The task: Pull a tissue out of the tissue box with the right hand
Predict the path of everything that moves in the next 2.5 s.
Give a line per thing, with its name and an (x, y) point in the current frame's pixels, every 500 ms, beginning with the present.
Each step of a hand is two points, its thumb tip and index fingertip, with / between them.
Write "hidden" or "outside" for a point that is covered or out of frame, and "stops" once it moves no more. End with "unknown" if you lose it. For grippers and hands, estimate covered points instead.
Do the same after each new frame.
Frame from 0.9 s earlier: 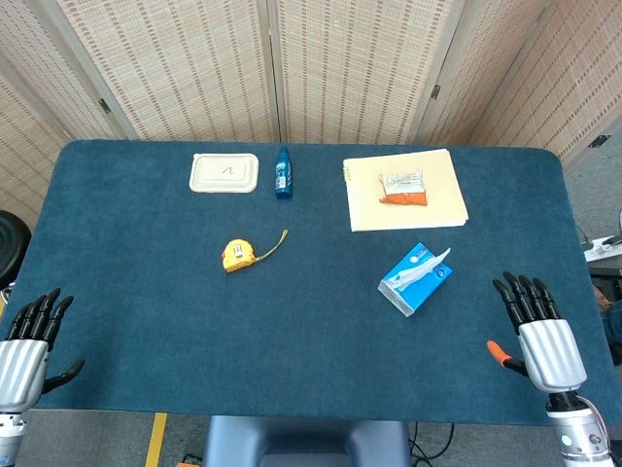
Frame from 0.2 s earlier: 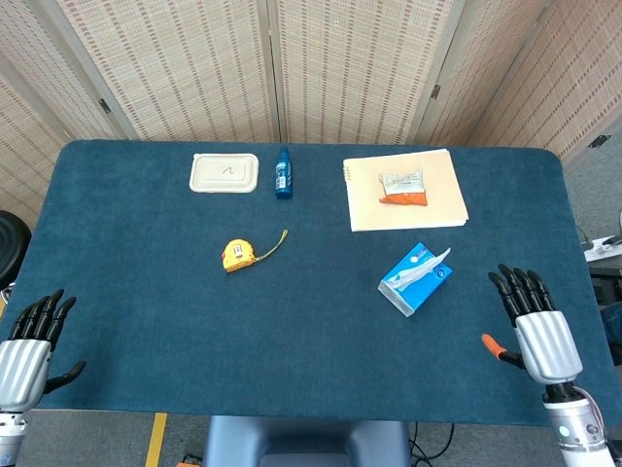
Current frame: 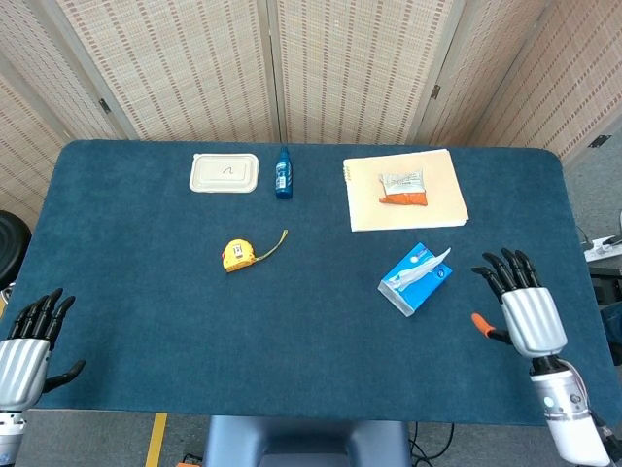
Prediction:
white tissue: (417, 271) (417, 271) (415, 273) (413, 273) (417, 264) (419, 319)
right robot hand: (473, 315)/(473, 270) (444, 283)/(442, 249) (431, 274)/(432, 256) (430, 270)/(430, 258) (436, 265)/(433, 254) (457, 324)/(454, 317)

